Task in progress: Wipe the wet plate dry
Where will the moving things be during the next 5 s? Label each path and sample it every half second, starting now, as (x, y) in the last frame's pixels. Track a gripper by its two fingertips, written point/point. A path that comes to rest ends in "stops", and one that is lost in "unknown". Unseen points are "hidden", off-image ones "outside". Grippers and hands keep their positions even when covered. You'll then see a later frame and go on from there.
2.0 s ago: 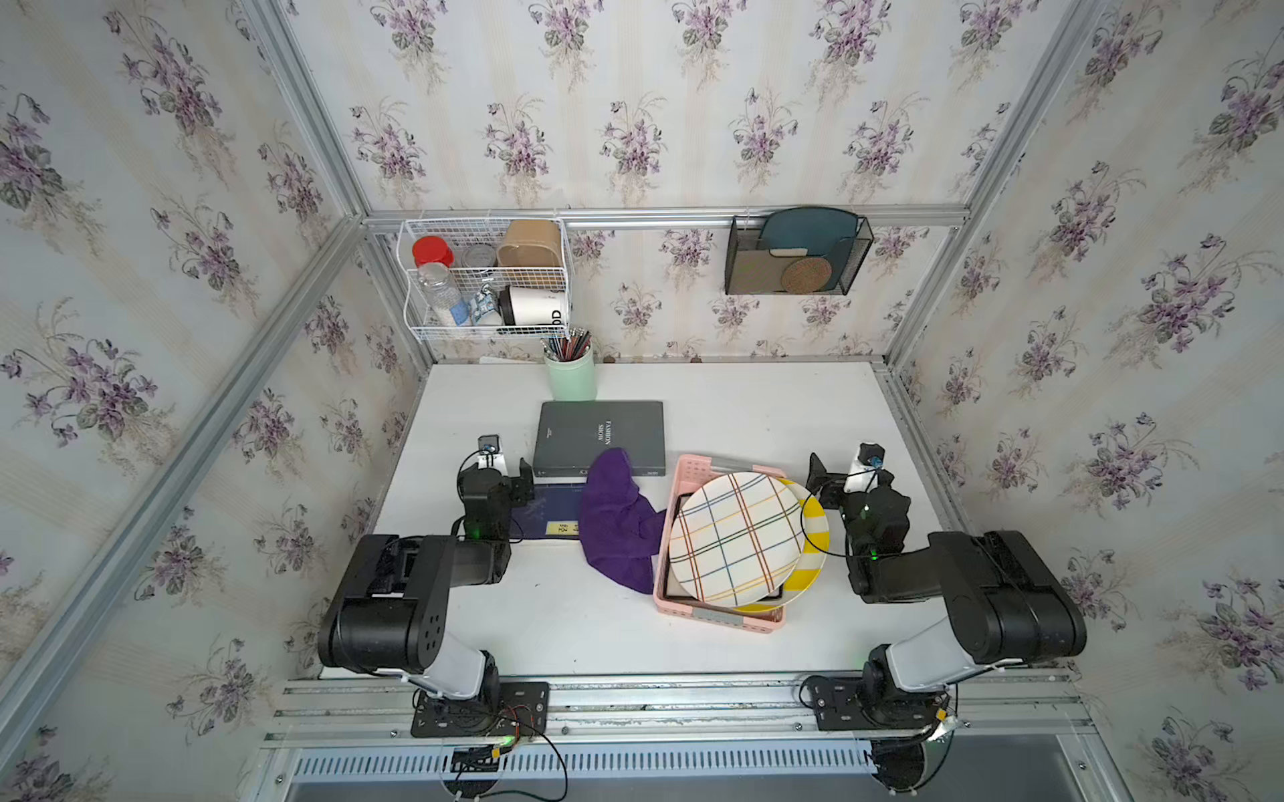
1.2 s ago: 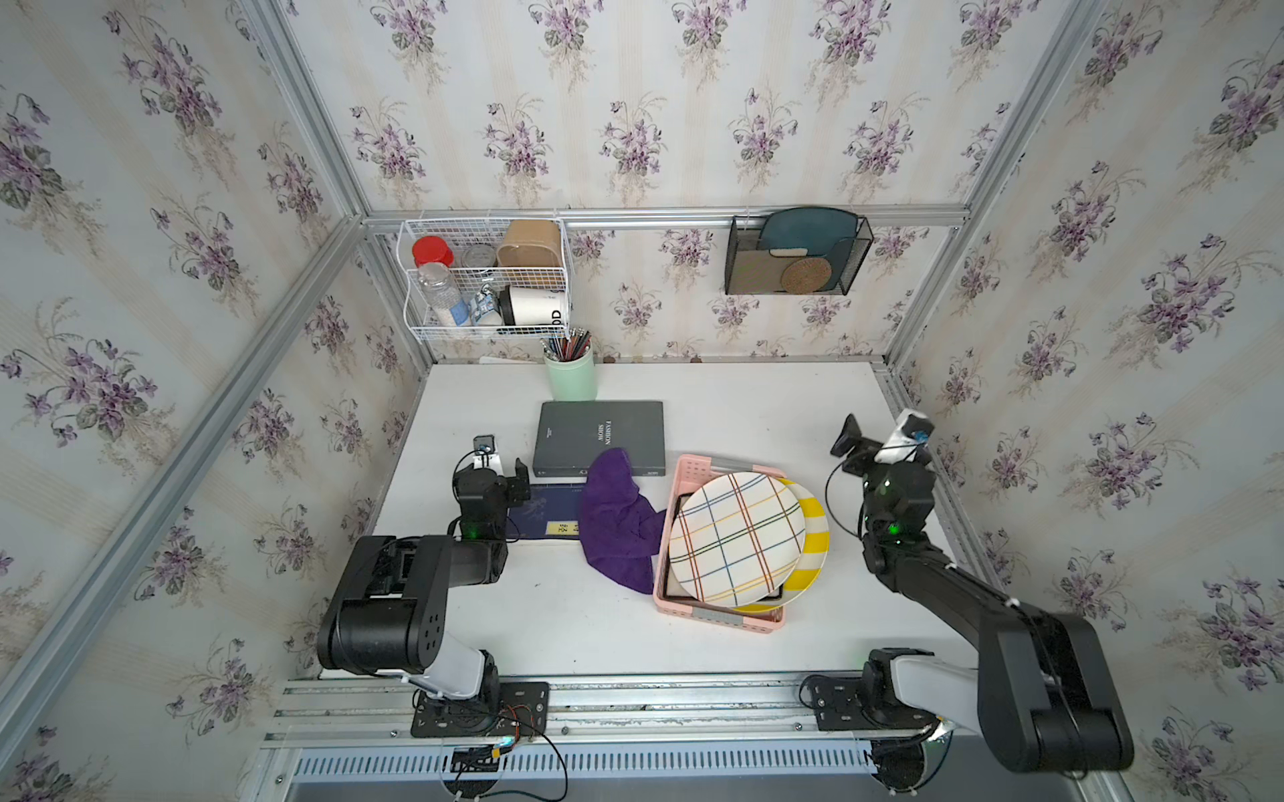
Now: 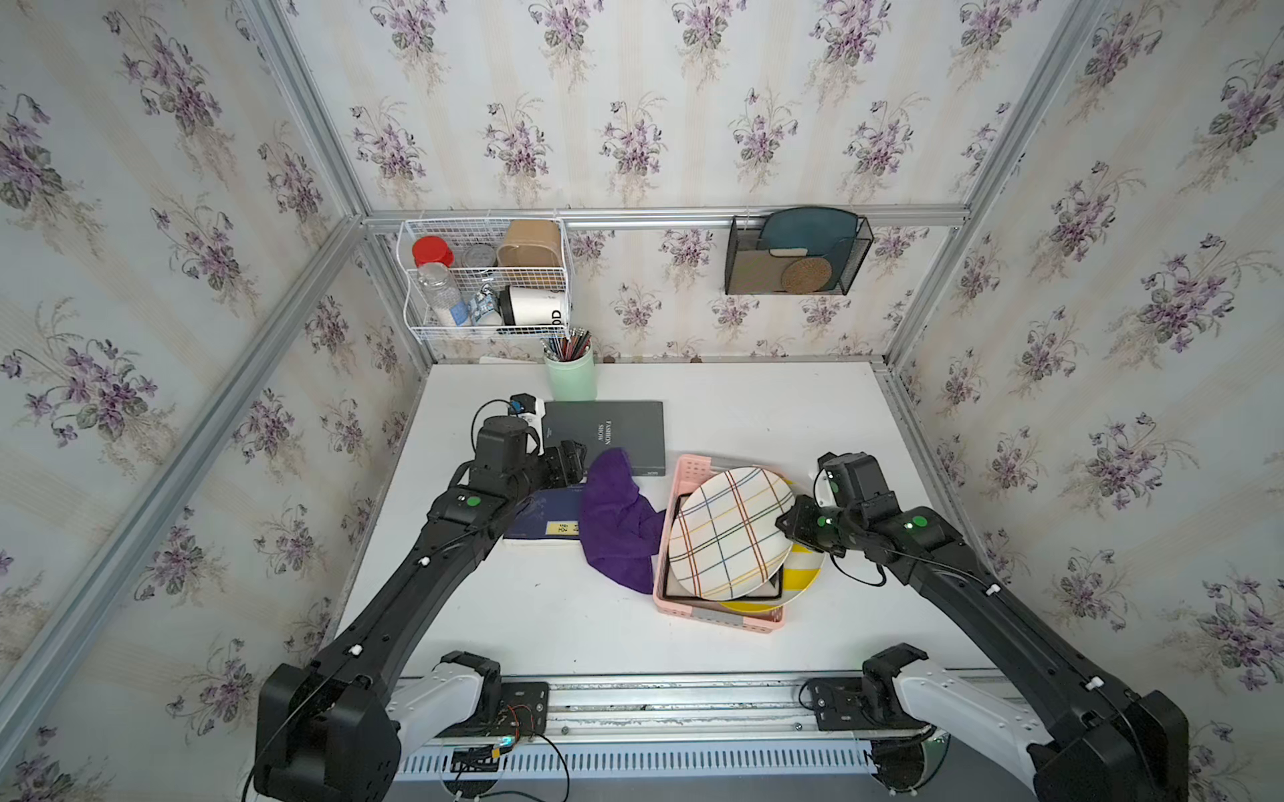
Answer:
round white plaid plate: (732, 533) (742, 457) (748, 435) (750, 431) (742, 435) (708, 429) (716, 409) (698, 419) (686, 427) (686, 445) (680, 446)
purple cloth: (620, 523) (620, 523) (620, 523) (622, 517) (634, 459) (664, 449) (686, 443) (654, 437) (676, 411) (722, 407) (703, 395)
robot's left gripper: (548, 452)/(585, 448) (567, 506)/(605, 505) (603, 530)/(630, 540) (605, 539)/(626, 551) (615, 449)/(618, 450) (651, 448)/(655, 449) (673, 443)/(677, 444) (642, 436)/(645, 437) (666, 410)/(669, 410) (708, 402)/(712, 402) (681, 381)/(685, 382)
robot's right gripper: (777, 523)/(783, 525) (795, 464)/(798, 465) (800, 440)/(803, 441) (802, 445)/(805, 446) (793, 445)/(796, 447) (758, 437)/(760, 437) (764, 426)/(766, 427) (747, 433)/(749, 434) (737, 437)/(740, 437) (739, 450)/(741, 451) (739, 448)/(742, 449)

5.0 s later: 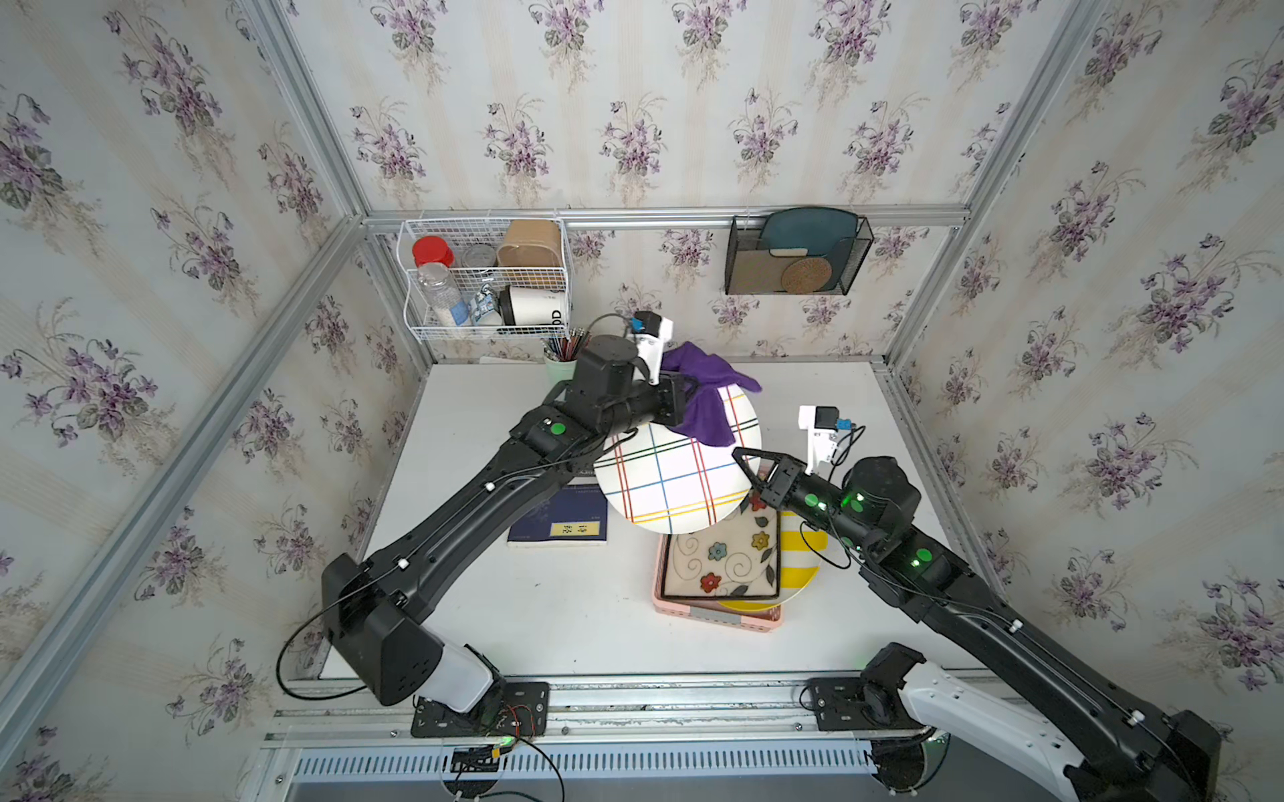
round white plaid plate: (678, 447) (700, 425) (730, 399) (698, 407) (689, 405) (766, 327) (740, 345) (762, 311) (799, 281) (815, 243) (810, 227)
purple cloth: (700, 391) (744, 455) (698, 441) (706, 396) (708, 397) (642, 371) hidden hidden (727, 305) (755, 366) (750, 381)
robot's left gripper: (691, 383)/(695, 384) (747, 460)/(749, 462) (684, 445)/(688, 447) (695, 394)/(698, 395) (704, 396)/(706, 397) (639, 346)/(639, 345) (690, 300)/(688, 298) (753, 306)/(750, 304) (719, 258)/(715, 257) (720, 277)/(716, 275) (741, 361)/(739, 359)
robot's right gripper: (734, 450)/(736, 451) (750, 437)/(752, 438) (776, 419)/(779, 421) (743, 422)/(745, 423) (738, 419)/(740, 420) (827, 365)/(825, 366) (792, 391)/(790, 392) (841, 317)/(837, 316) (824, 343)/(820, 343) (859, 325)/(856, 325) (866, 286)/(863, 287)

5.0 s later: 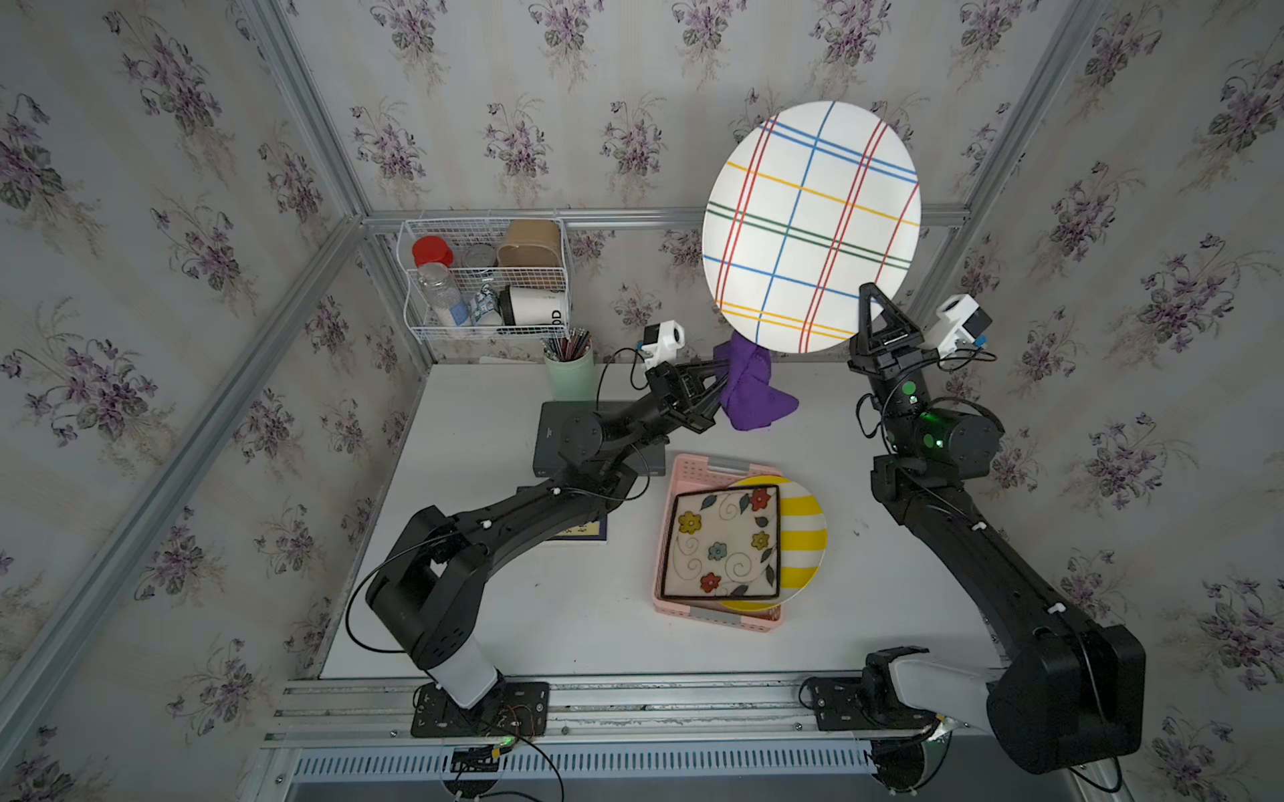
round white plaid plate: (810, 227) (757, 283) (703, 339) (698, 349) (678, 371) (652, 397) (700, 361) (694, 371) (750, 341) (718, 330) (726, 300)
purple cloth: (750, 381) (733, 391) (715, 401) (642, 367) (642, 367) (618, 361) (645, 402) (677, 433) (619, 356) (638, 317) hidden
robot's left gripper: (741, 360)/(739, 359) (650, 342)/(650, 342) (710, 389)/(713, 390) (646, 352)/(650, 352) (654, 347)/(657, 348) (627, 342)/(631, 342) (677, 389)/(680, 389) (708, 421)/(711, 422) (619, 329)/(619, 327) (668, 297)/(666, 296) (718, 291)/(715, 289)
robot's right gripper: (866, 286)/(863, 287) (831, 336)/(831, 337) (769, 363)/(770, 364) (758, 374)/(759, 375) (739, 387)/(741, 387) (718, 404)/(719, 404) (743, 380)/(745, 381) (734, 388)/(736, 388) (816, 368)/(815, 369) (771, 367)/(768, 368) (849, 311)/(846, 310)

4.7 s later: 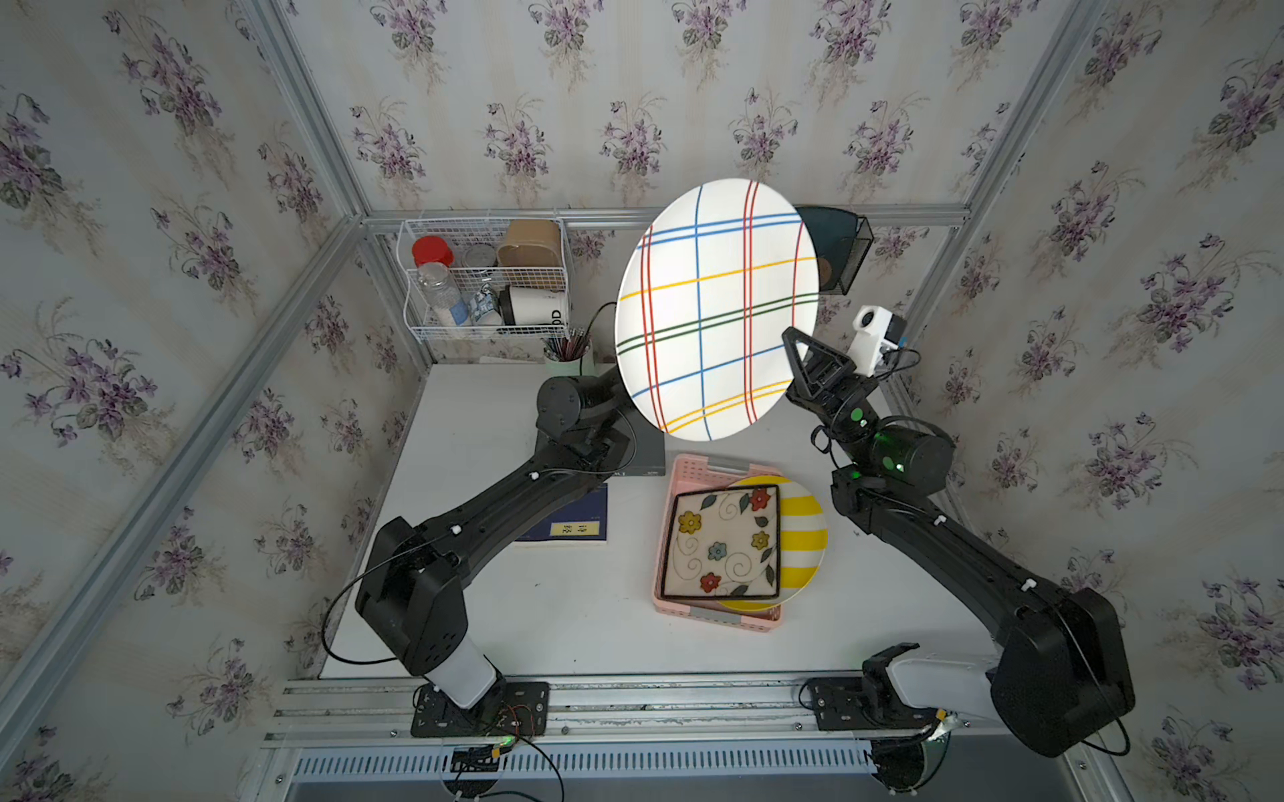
round white plaid plate: (716, 309) (735, 293) (794, 286) (827, 351) (817, 407) (805, 424) stops
purple cloth: hidden hidden (668, 399) (632, 417) (605, 439) (602, 454) (602, 470) (598, 484) (599, 485) (622, 481) (686, 488)
square floral plate: (722, 543) (722, 543) (722, 543) (722, 543) (722, 543) (722, 543) (722, 543) (722, 543) (720, 540) (719, 518) (713, 484)
yellow striped plate: (760, 543) (760, 543) (760, 543) (760, 543) (760, 543) (760, 543) (760, 543) (757, 543) (750, 543) (737, 542) (730, 541)
robot's left gripper: (737, 314)/(734, 312) (703, 265)/(698, 264) (710, 337)/(707, 336) (633, 396)/(636, 396) (622, 433)/(626, 433) (624, 434)/(628, 434) (623, 456)/(626, 456) (619, 471)/(622, 472) (621, 466)/(624, 467) (635, 457)/(638, 457) (689, 485)/(692, 486)
robot's right gripper: (787, 331)/(783, 330) (800, 344)/(796, 344) (879, 293)/(875, 293) (886, 397)/(885, 400) (869, 437)/(870, 441) (844, 439)/(846, 446) (860, 399)/(885, 432) (757, 472)/(779, 483) (748, 512)/(776, 524) (761, 501)/(766, 504) (759, 449)/(763, 453)

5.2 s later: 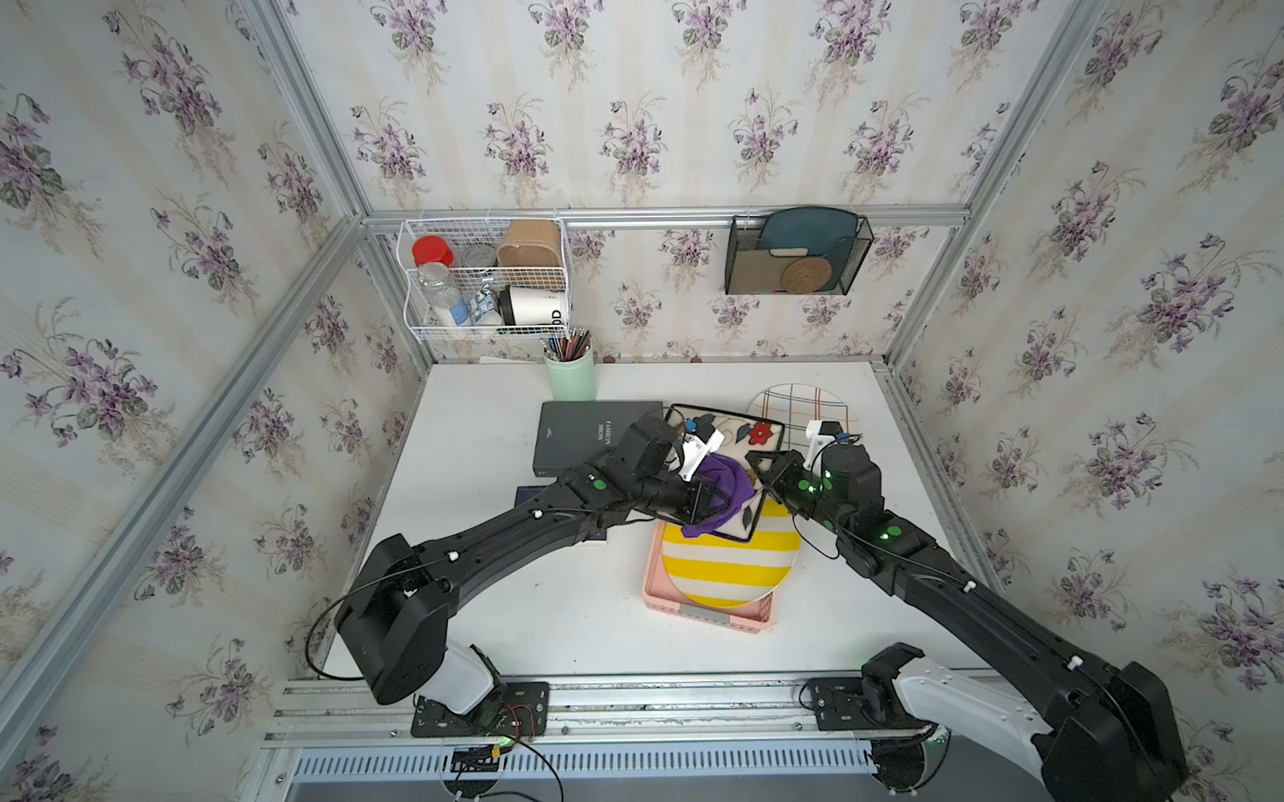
purple cloth: (714, 493) (732, 485) (670, 435) (687, 437) (647, 440) (682, 464) (717, 483) (676, 445) (630, 393) (660, 369) (694, 353)
square floral plate: (708, 473) (714, 443) (676, 465) (661, 484) (674, 476) (717, 433) (709, 438) (690, 446) (771, 374) (746, 362) (735, 348)
robot's left gripper: (727, 501)/(729, 502) (748, 490)/(751, 491) (684, 438)/(687, 439) (674, 426)/(677, 426) (643, 425)/(646, 425) (705, 466)/(707, 468) (719, 473)/(722, 474) (691, 439)/(694, 439) (630, 366)/(630, 365) (663, 329)/(661, 328) (736, 338)/(733, 337)
robot's right gripper: (748, 453)/(752, 457) (748, 437)/(750, 441) (718, 442)/(720, 445) (706, 448)/(709, 449) (726, 446)/(730, 448) (751, 424)/(755, 427) (753, 419)/(756, 423) (721, 429)/(724, 431) (824, 371)/(821, 373) (781, 376)/(777, 377) (808, 317)/(802, 315)

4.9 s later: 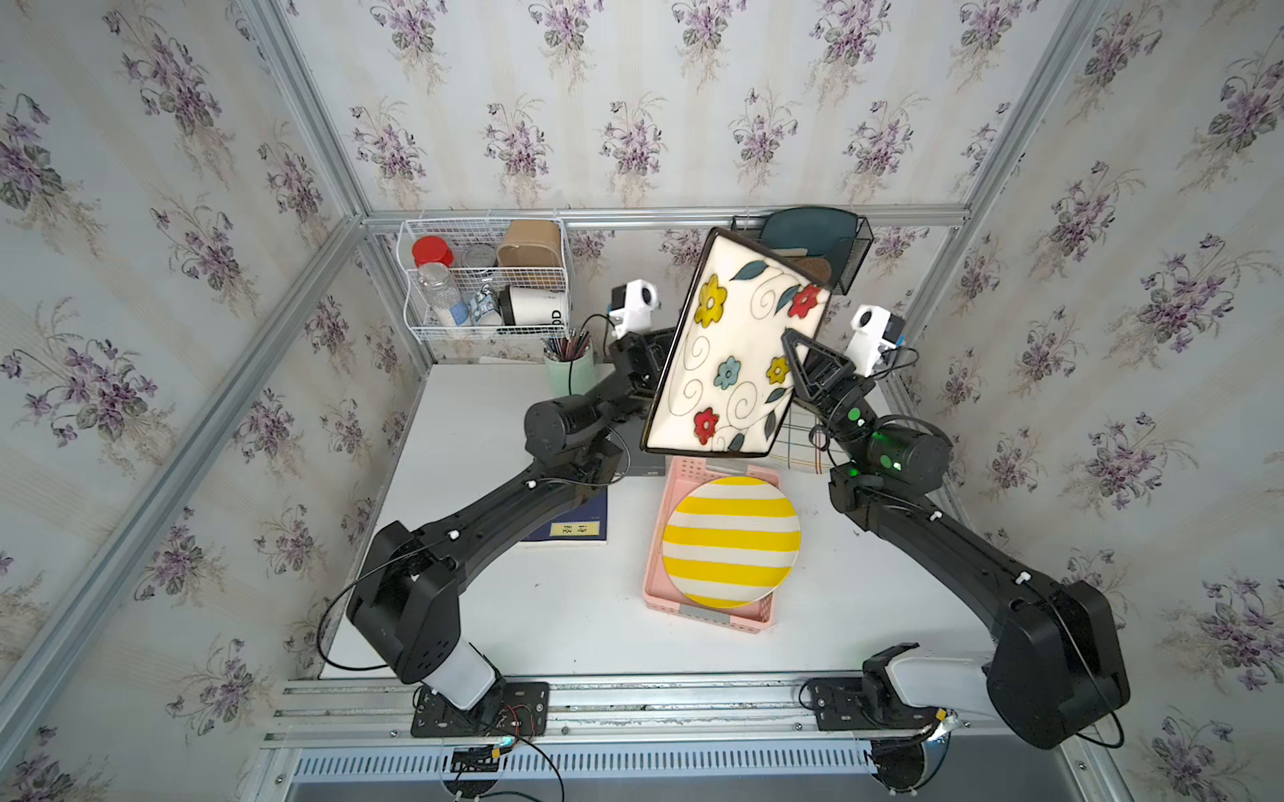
purple cloth: (692, 353) (702, 355) (701, 356) (680, 397) (662, 419) (685, 435) (720, 452) (676, 414) (675, 407) (620, 391) hidden
square floral plate: (732, 349) (746, 342) (764, 334) (781, 326) (767, 352) (712, 399) (691, 407) (681, 416) (702, 421) (741, 386) (720, 381)
robot's left gripper: (718, 328)/(715, 327) (723, 325)/(720, 324) (711, 325)/(708, 324) (722, 365)/(720, 364) (650, 386)/(653, 388) (679, 411)/(683, 412) (698, 410)/(701, 412) (704, 392)/(707, 393) (710, 404)/(713, 405) (618, 369)/(619, 368) (652, 319)/(651, 318)
robot's right gripper: (787, 331)/(780, 330) (788, 339)/(782, 337) (817, 335)/(812, 333) (829, 309)/(825, 306) (844, 336)/(844, 337) (775, 359)/(777, 361) (795, 360)/(796, 363) (744, 377)/(746, 379) (748, 397)/(750, 399) (823, 362)/(823, 363) (781, 357)/(779, 358)

